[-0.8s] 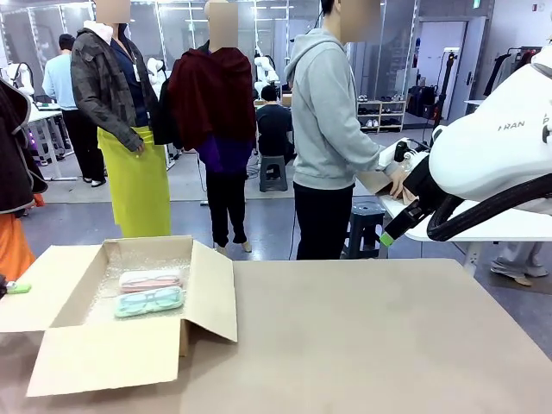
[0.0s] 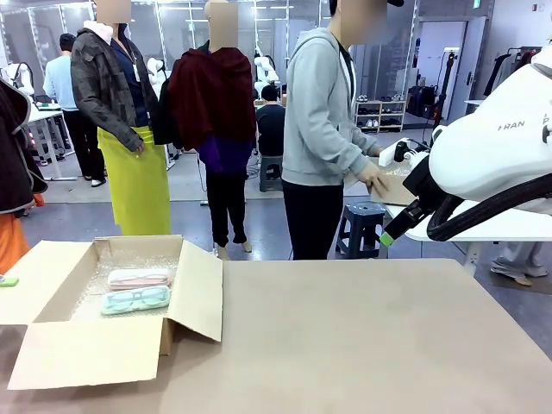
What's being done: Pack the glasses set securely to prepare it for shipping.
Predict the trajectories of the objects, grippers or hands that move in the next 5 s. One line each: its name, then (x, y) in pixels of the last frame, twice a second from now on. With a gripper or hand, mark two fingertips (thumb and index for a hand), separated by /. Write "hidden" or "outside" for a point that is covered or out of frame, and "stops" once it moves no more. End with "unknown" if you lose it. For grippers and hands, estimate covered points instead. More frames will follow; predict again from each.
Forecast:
empty bubble-lined cardboard box: (392, 183) (385, 170) (328, 179) (301, 222) (283, 264) (272, 289) (267, 303) stops
hand on the left: (388, 176)/(388, 190) (370, 155)/(373, 173) (298, 159)/(296, 171) (237, 189)/(227, 201) (232, 201)/(227, 200) (222, 214)/(219, 209) (210, 229)/(204, 226) (221, 231)/(214, 232) (232, 233)/(223, 237) (244, 228)/(240, 235) (276, 228)/(272, 236)
hand on the right: (392, 156)/(402, 164) (404, 153)/(414, 162) (379, 168)/(385, 181) (354, 205)/(359, 217) (324, 228)/(332, 233) (320, 237)/(329, 240) (334, 235)/(342, 241) (334, 237)/(339, 244) (334, 239)/(336, 248) (347, 229)/(349, 238) (339, 231)/(342, 240)
robot's left gripper: (15, 285)/(15, 286) (15, 285)/(15, 286) (14, 283)/(15, 288) outside/(1, 299) outside (0, 213)/outside (25, 201)/(29, 199) (54, 213)/(62, 202) stops

